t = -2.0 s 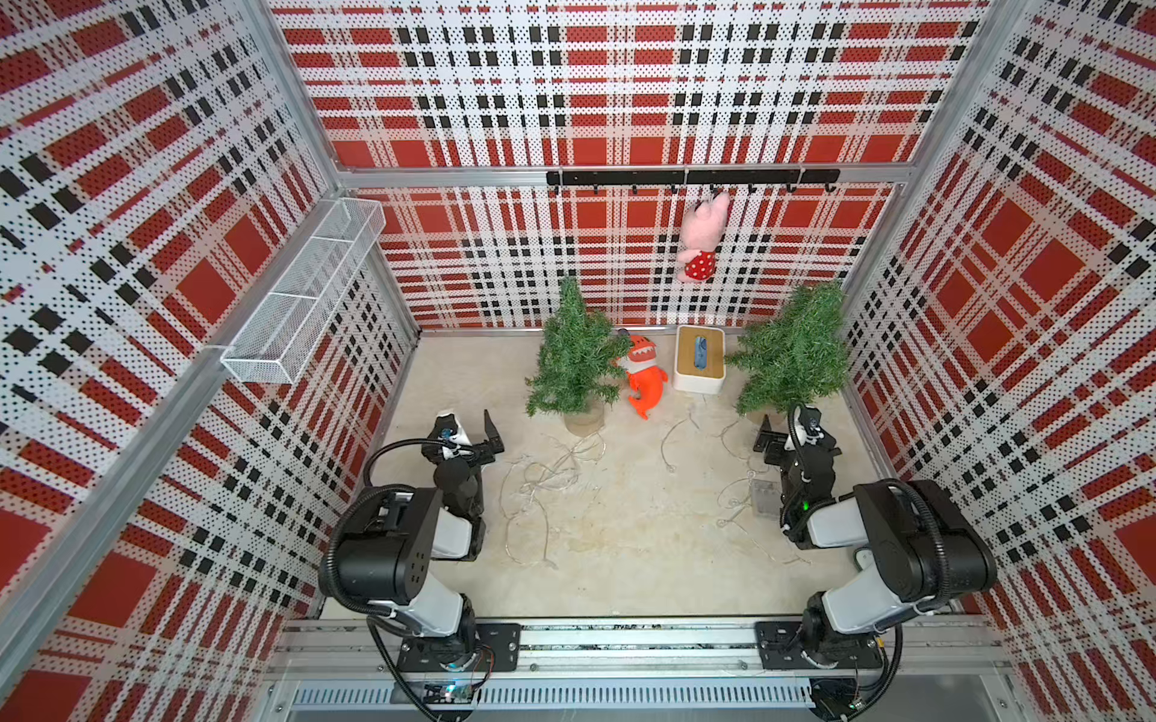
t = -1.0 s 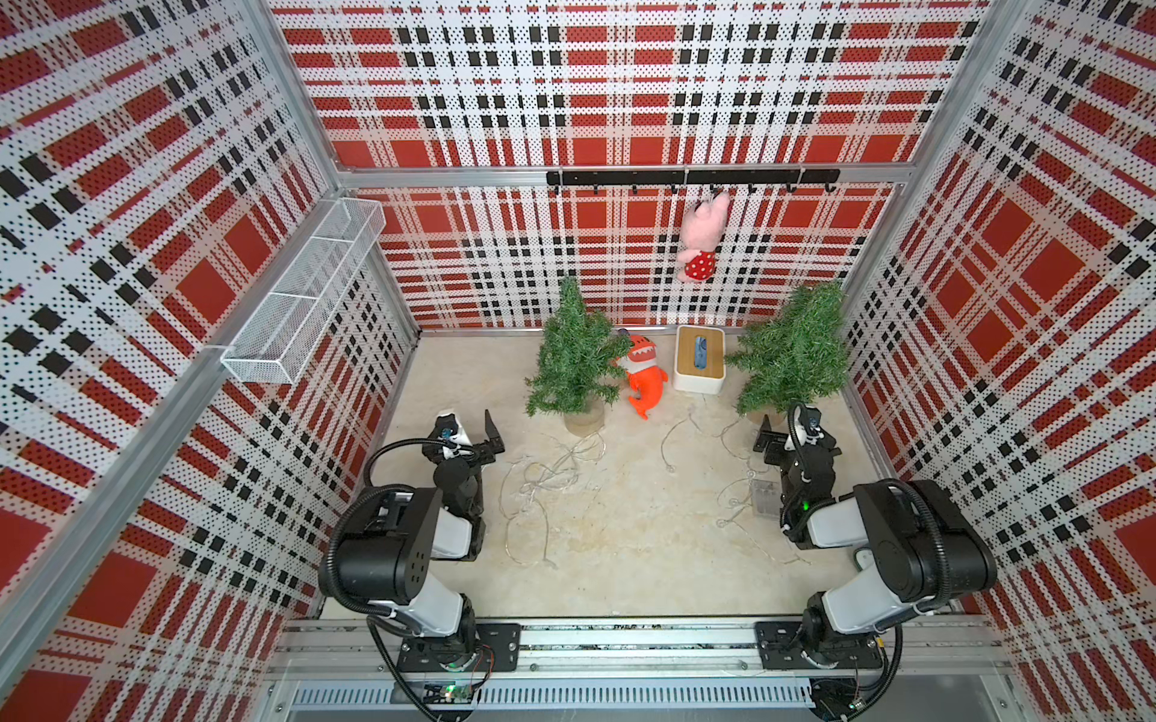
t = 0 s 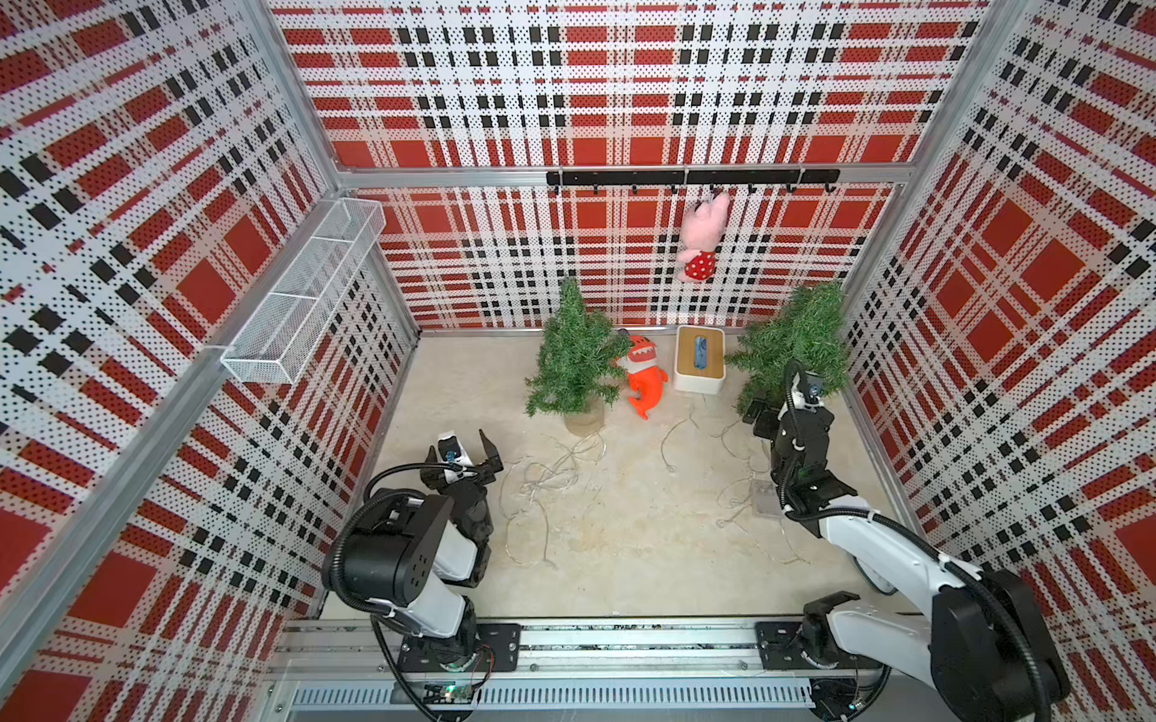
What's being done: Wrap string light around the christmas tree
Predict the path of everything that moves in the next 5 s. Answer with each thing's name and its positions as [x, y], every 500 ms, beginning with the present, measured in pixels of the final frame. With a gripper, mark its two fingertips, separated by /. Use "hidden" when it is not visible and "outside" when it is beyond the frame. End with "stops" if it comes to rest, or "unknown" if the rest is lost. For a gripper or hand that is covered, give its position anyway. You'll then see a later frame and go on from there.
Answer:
clear string light: [538, 484] [538, 484] [538, 484] [539, 484] [553, 488] [580, 493] [607, 498] [580, 495] [576, 494] [608, 436] [654, 397]
robot's left gripper: [434, 448]/[481, 433] [446, 405]/[495, 386] [497, 423]/[540, 409] [531, 465]/[574, 459] [567, 478]/[579, 478] [630, 447]/[636, 449] [654, 417]/[663, 420] [563, 421]/[600, 421] [529, 425]/[567, 422] [525, 414]/[564, 417] [570, 427]/[613, 449]
robot's right gripper: [759, 389]/[808, 402] [705, 403]/[745, 415] [664, 430]/[704, 438] [636, 449]/[675, 452] [632, 455]/[670, 457] [636, 471]/[668, 469] [634, 471]/[664, 456] [596, 496]/[637, 484] [623, 493]/[627, 492] [667, 373]/[669, 372] [719, 279]/[721, 279]

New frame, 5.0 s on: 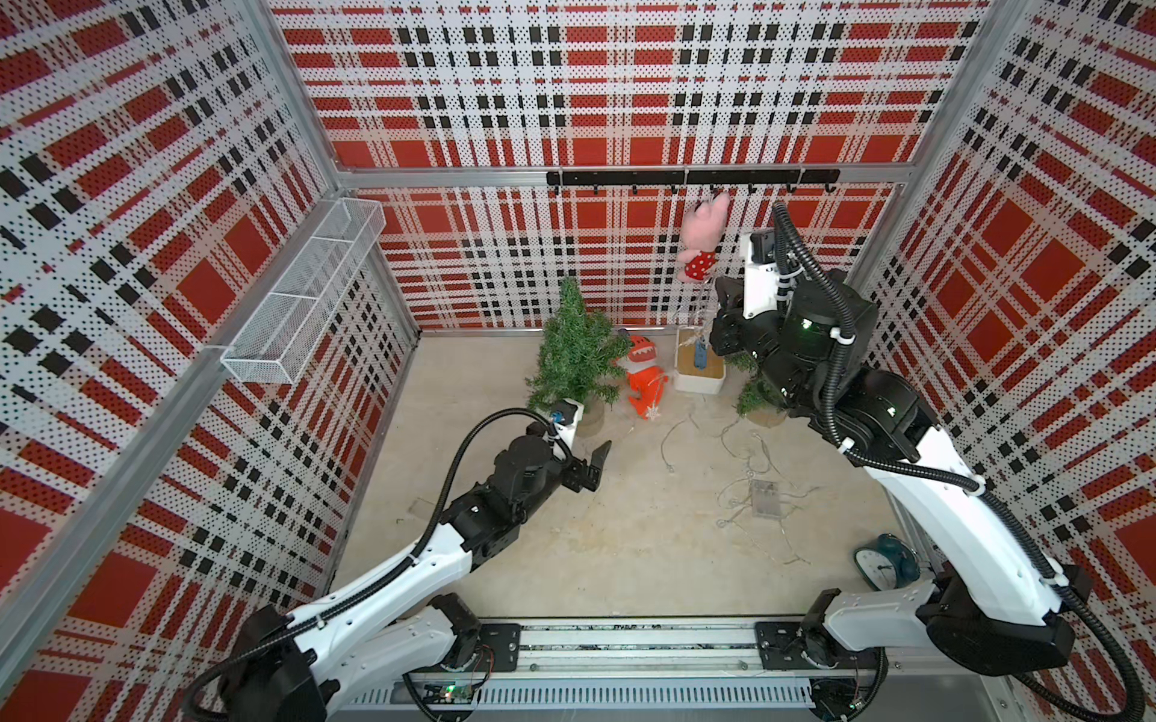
clear string light: [654, 397] [661, 395] [653, 412] [645, 429] [640, 444] [641, 453] [649, 450] [659, 443] [666, 441] [672, 439] [652, 413]
robot's left gripper: [566, 423]/[610, 445] [612, 445]/[646, 473] [633, 442]/[640, 447] [631, 393]/[632, 394] [645, 386]/[646, 386] [670, 390]/[672, 390] [604, 380]/[634, 395] [573, 453]/[607, 467] [607, 456]/[633, 474] [623, 453]/[624, 454] [584, 420]/[585, 420]
robot's right gripper: [718, 282]/[720, 281] [732, 261]/[735, 261] [737, 258]/[739, 258] [690, 371]/[692, 370] [648, 429]/[649, 427] [636, 416]/[642, 410] [672, 380]/[673, 379] [675, 370]/[676, 369] [679, 367]/[680, 367] [682, 362]/[683, 361] [680, 307]/[681, 306]

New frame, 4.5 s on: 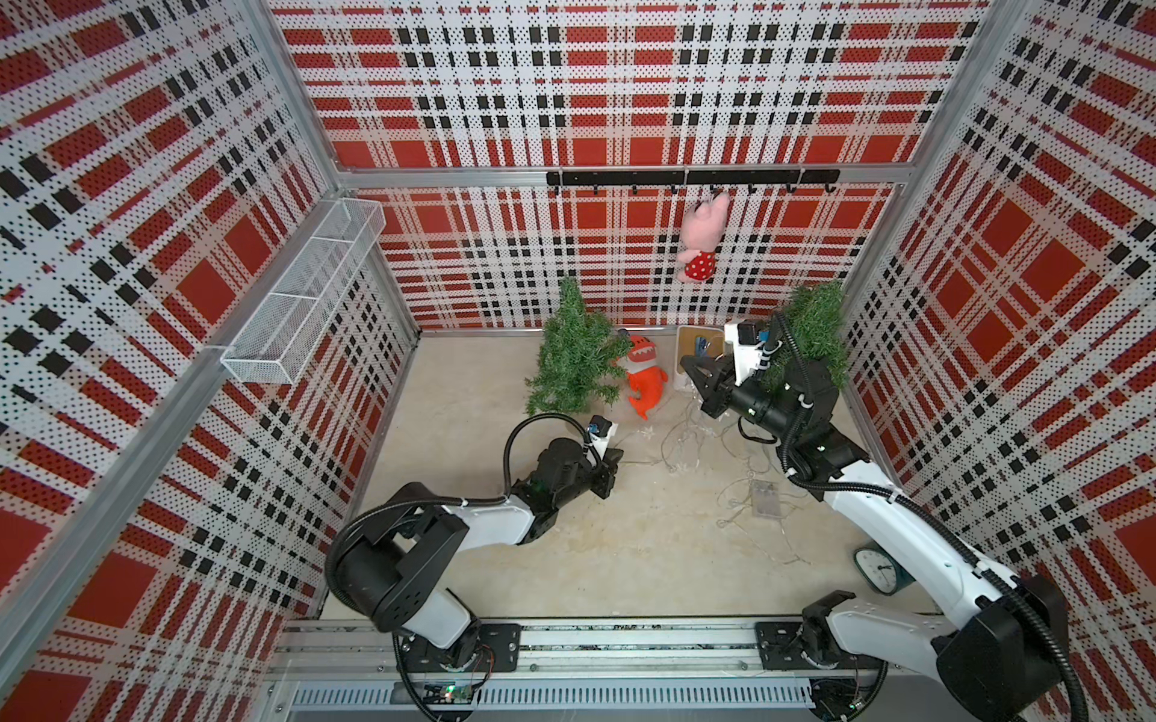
clear string light: [672, 439] [651, 411] [629, 383] [612, 357] [619, 354] [625, 357] [626, 351] [624, 357] [623, 362] [628, 369] [646, 380]
small green christmas tree: [578, 363] [578, 363] [578, 363] [578, 363] [578, 363] [580, 363] [581, 367] [580, 378] [575, 387] [574, 396] [602, 398]
robot's left gripper: [621, 453]/[622, 454] [584, 417]/[585, 418] [584, 394]/[604, 399] [529, 341]/[562, 345] [557, 317]/[600, 326] [552, 303]/[592, 310] [581, 308]/[590, 311] [589, 319]/[597, 322] [585, 324]/[593, 327] [594, 336]/[602, 340] [621, 336]/[629, 340]
robot's right gripper: [683, 360]/[684, 359] [678, 302]/[679, 301] [646, 248]/[647, 247] [623, 248]/[623, 247] [621, 244]/[622, 244] [637, 245]/[638, 244] [633, 227]/[634, 226] [624, 238]/[625, 238] [631, 245]/[632, 244] [650, 261]/[651, 260] [638, 253]/[640, 252]

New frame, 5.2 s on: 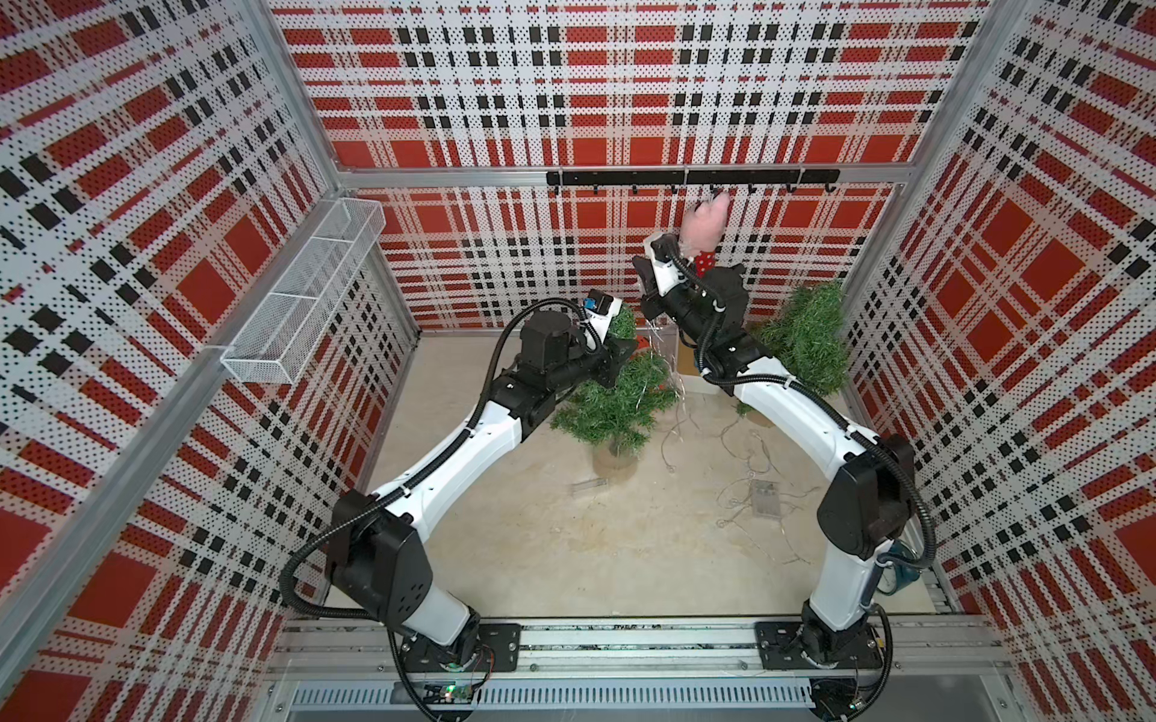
small green christmas tree: [614, 399] [610, 400] [612, 407] [615, 414] [612, 414] [613, 412] [617, 412] [622, 416] [635, 422] stops
robot's left gripper: [630, 340]/[637, 344] [605, 336]/[631, 350] [582, 332]/[611, 351] [595, 332]/[630, 357] [571, 340]/[606, 366] [598, 335]/[632, 361] [586, 343]/[622, 373] [627, 333]/[662, 369] [628, 319]/[664, 355] [638, 313]/[670, 351] [641, 302]/[674, 341]
robot's right gripper: [635, 260]/[637, 259] [651, 270]/[653, 269] [650, 269]/[651, 268] [662, 279]/[663, 278] [660, 280]/[661, 280] [657, 281]/[658, 281] [657, 269]/[658, 268] [652, 276]/[653, 276] [649, 278]/[650, 277] [650, 288]/[651, 287] [651, 287]/[652, 286]

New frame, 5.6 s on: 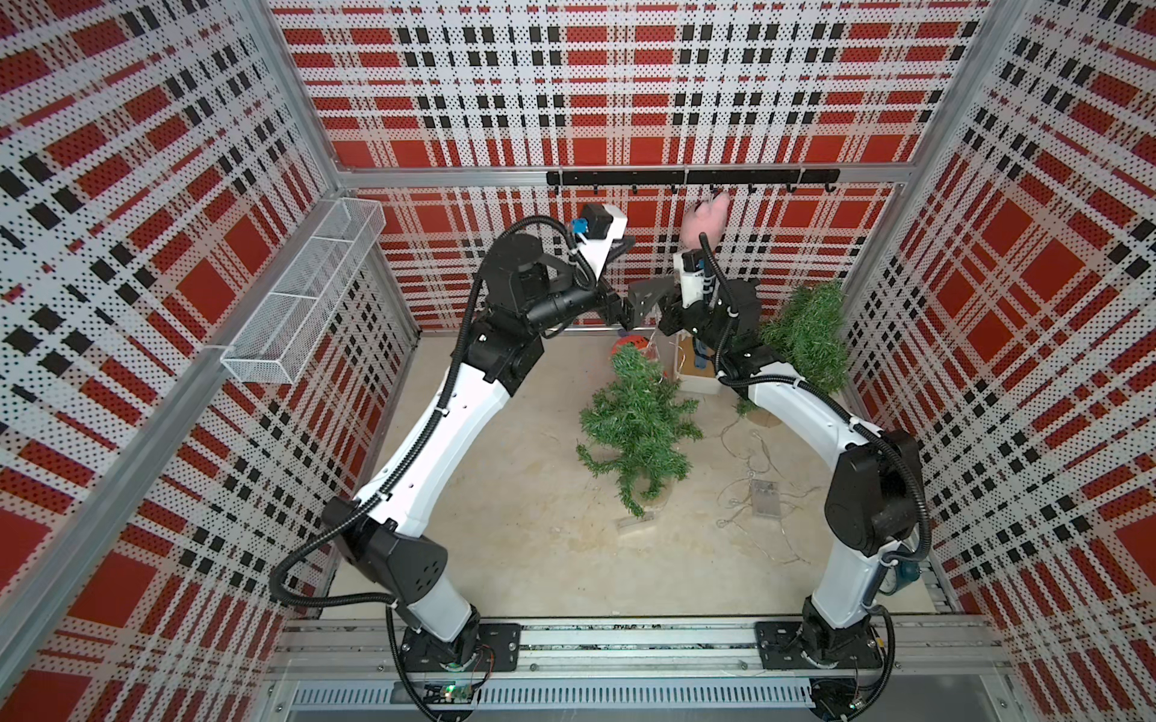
clear string light: [654, 393] [650, 393] [651, 390] [650, 388] [649, 388] [631, 364] [627, 353] [626, 349] [628, 346] [632, 343] [624, 334]
robot's left gripper: [633, 240]/[670, 279] [570, 303]/[607, 323] [573, 321]/[604, 335] [626, 323]/[646, 344] [652, 320]/[655, 323] [617, 286]/[617, 286] [616, 272]/[616, 272] [616, 278]/[617, 279] [627, 280]/[627, 280] [639, 281]/[640, 282] [601, 262]/[602, 262]
robot's right gripper: [651, 286]/[652, 286] [651, 286]/[652, 286] [649, 280]/[650, 279] [646, 277]/[647, 276] [644, 275]/[644, 274] [655, 306]/[679, 296] [695, 363]/[730, 345] [636, 408]/[669, 375] [642, 428]/[671, 388] [640, 412]/[664, 386] [636, 379]/[642, 373]

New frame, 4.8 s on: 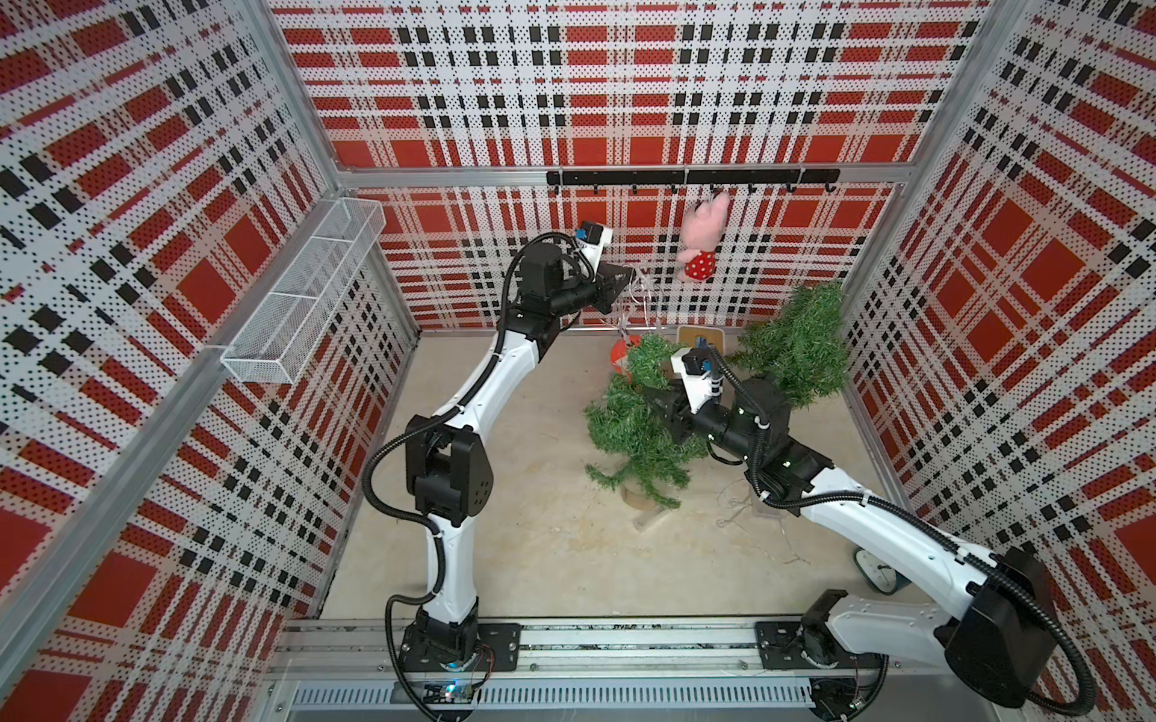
clear string light: [632, 339] [610, 325] [608, 359] [606, 393] [607, 412] stops
small green christmas tree: [643, 422] [627, 392] [628, 390] stops
robot's left gripper: [632, 270]/[633, 271] [578, 264]/[581, 265] [571, 306]/[574, 306] [587, 328]/[591, 328] [612, 368]/[615, 366] [618, 362]/[622, 360] [620, 362]/[624, 360] [619, 363]/[623, 361] [622, 362]/[626, 361] [627, 366]/[631, 364] [610, 364]/[623, 359]
robot's right gripper: [642, 391]/[651, 383] [626, 359]/[632, 354] [626, 355]/[632, 351] [624, 346]/[630, 342] [621, 369]/[648, 350] [631, 422]/[650, 404] [608, 419]/[625, 406] [625, 404]/[636, 394] [617, 412]/[631, 398] [615, 414]/[628, 401] [624, 402]/[625, 401]

